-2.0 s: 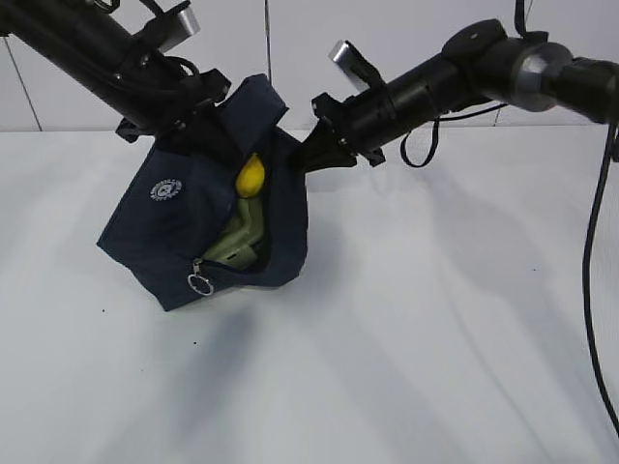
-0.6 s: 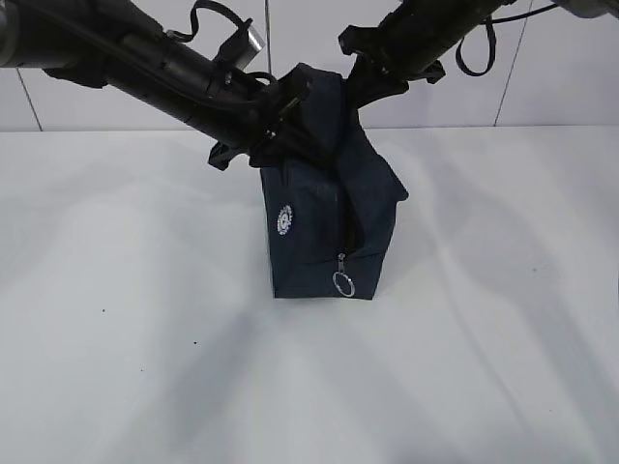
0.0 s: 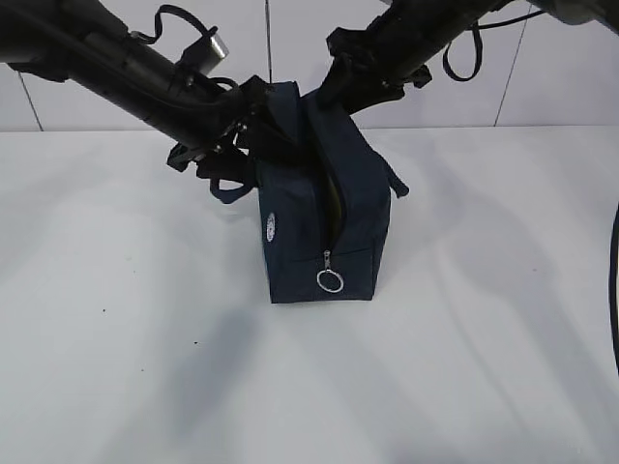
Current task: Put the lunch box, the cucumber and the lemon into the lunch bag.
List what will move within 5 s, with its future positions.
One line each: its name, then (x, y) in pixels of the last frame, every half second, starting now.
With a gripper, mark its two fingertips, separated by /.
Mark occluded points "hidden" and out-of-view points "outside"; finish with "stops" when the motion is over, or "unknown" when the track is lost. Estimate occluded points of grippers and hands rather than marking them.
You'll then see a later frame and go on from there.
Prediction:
robot's left gripper: (274, 178)/(299, 161) (226, 151)/(255, 141) (172, 33)/(204, 28) outside outside outside outside outside outside (39, 78)/(73, 82) (42, 115)/(75, 123)
robot's right gripper: (324, 104)/(344, 109) (314, 16)/(343, 26) outside outside outside outside outside outside (568, 137)/(603, 127) (409, 227)/(442, 212) (353, 299)/(375, 281)

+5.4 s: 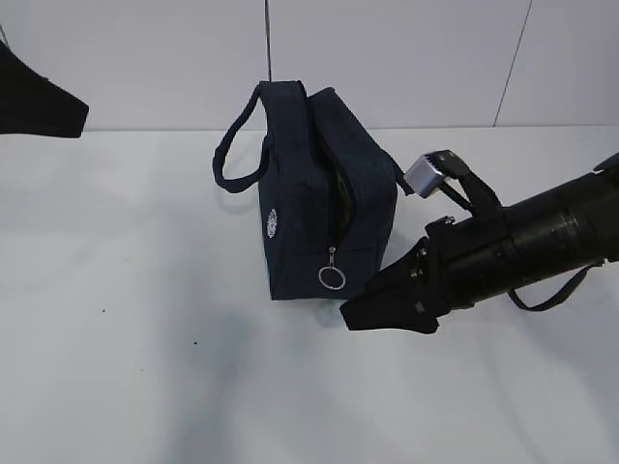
robot's left gripper: (42, 111)/(75, 119) (41, 100)/(75, 109) (54, 102)/(89, 111) (71, 118)/(104, 128) stops
robot's right gripper: (346, 317)/(365, 296) (342, 298)/(359, 283) (384, 270)/(395, 262) (383, 295)/(391, 278) (368, 292)/(376, 262) (347, 306)/(356, 274) (342, 300)/(352, 270) (328, 310)/(339, 278) (324, 313)/(333, 283) (319, 304)/(329, 275) (303, 303)/(311, 276)

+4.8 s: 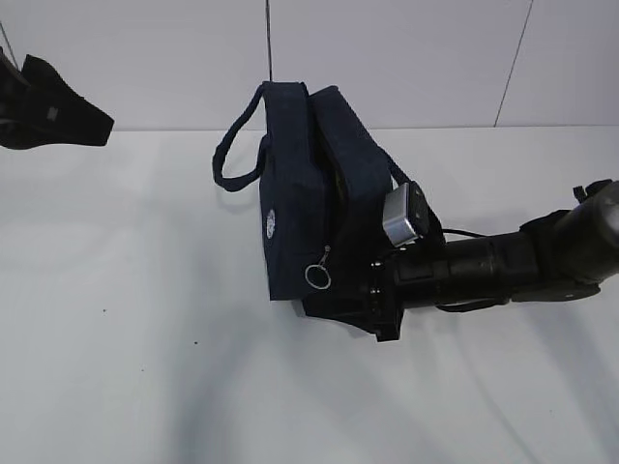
navy lunch bag: (323, 195) (323, 195) (322, 195) (322, 195) (321, 195) (321, 195) (320, 194) (319, 192) (318, 191) (316, 189) (311, 184)
robot's left gripper: (74, 119)/(104, 129) (74, 119)/(104, 129) (74, 121)/(104, 131) (74, 126)/(104, 136) (75, 129)/(104, 139) (75, 129)/(103, 139) (75, 129)/(103, 139) (75, 129)/(103, 139) (75, 129)/(104, 140) (80, 157)/(107, 167) (80, 170)/(108, 180)
robot's right gripper: (306, 303)/(315, 276) (307, 299)/(312, 282) (311, 298)/(315, 288) (311, 294)/(315, 284) (312, 286)/(312, 286) (306, 283)/(306, 283) (306, 286)/(306, 286) (305, 262)/(305, 262) (305, 250)/(305, 250) (302, 222)/(302, 222) (296, 184)/(296, 184)

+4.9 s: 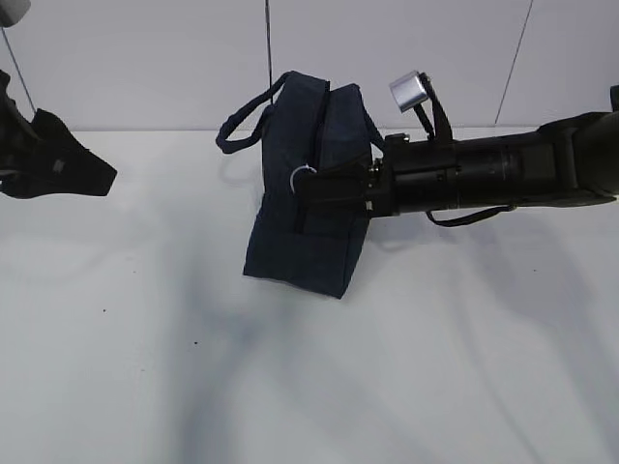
navy lunch bag: (311, 186) (310, 181) (310, 180) (310, 179) (310, 179) (310, 179) (310, 178) (315, 180) (322, 184) (329, 188) (329, 189)
robot's left gripper: (79, 169)/(107, 179) (89, 182)/(116, 192) (164, 164)/(186, 173) (231, 194)/(248, 204) (250, 176)/(265, 191) (260, 166)/(274, 182) (278, 183)/(281, 187) (281, 186)/(281, 186) (291, 194)/(291, 194) (299, 211)/(299, 211) (295, 217)/(295, 217)
robot's right gripper: (297, 191)/(297, 191) (296, 175)/(296, 175) (296, 172)/(296, 172) (296, 170)/(296, 170) (296, 170)/(296, 170) (296, 170)/(296, 170) (296, 170)/(296, 170) (297, 156)/(297, 156) (297, 133)/(297, 133) (294, 116)/(294, 116) (306, 105)/(306, 105)

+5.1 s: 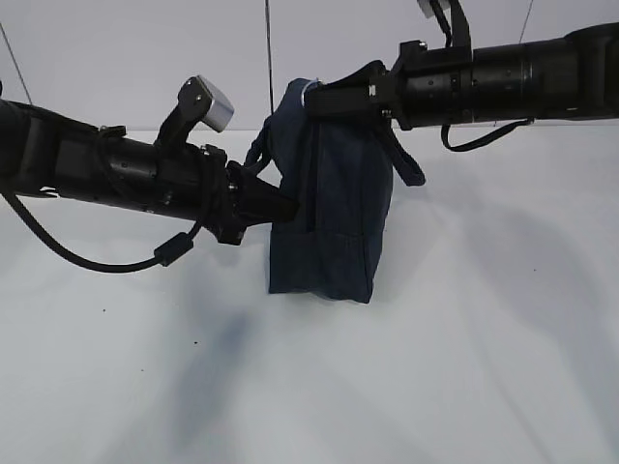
navy lunch bag: (329, 189) (329, 188) (327, 193) (328, 205) (330, 209) (333, 217) (333, 229) (334, 241) (334, 239) (331, 236) (329, 233)
robot's left gripper: (295, 217)/(295, 217) (294, 217)/(294, 217) (287, 233)/(287, 233) (283, 257)/(283, 257) (281, 267)/(281, 267) (281, 285)/(281, 286) (277, 303)/(277, 303) (274, 305)/(274, 305) (275, 299)/(278, 305) (239, 214)/(258, 222) (232, 92)/(252, 77)
robot's right gripper: (309, 99)/(309, 99) (319, 80)/(319, 80) (316, 71)/(316, 71) (324, 37)/(324, 37) (344, 35)/(344, 35) (366, 45)/(366, 45) (372, 78)/(372, 78) (367, 97)/(367, 97) (362, 95)/(362, 95) (355, 93)/(355, 93) (351, 91)/(351, 91)

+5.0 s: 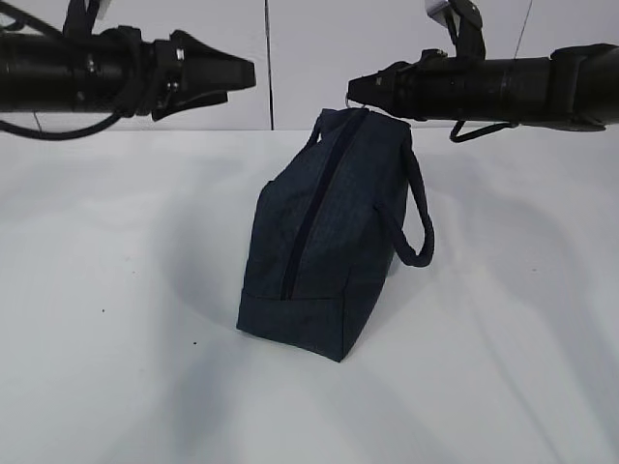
navy lunch bag: (329, 233) (329, 233) (329, 233) (328, 233) (327, 234) (327, 233) (330, 229) (328, 219) (323, 208) (317, 197) (314, 195)
robot's left gripper: (232, 92)/(252, 77) (268, 111)/(293, 101) (300, 132)/(327, 126) (313, 136)/(340, 128) (333, 135)/(336, 134) (322, 132)/(323, 132) (325, 123)/(327, 123) (324, 113)/(326, 113) (324, 89)/(325, 88) (326, 78)/(327, 78) (324, 79)/(326, 78)
robot's right gripper: (351, 91)/(351, 91) (351, 91)/(351, 91) (349, 91)/(349, 91) (349, 91)/(349, 91) (349, 91)/(349, 91) (363, 88)/(363, 88) (371, 86)/(371, 86) (371, 87)/(371, 87) (374, 93)/(374, 93) (370, 98)/(370, 98) (363, 97)/(376, 102)

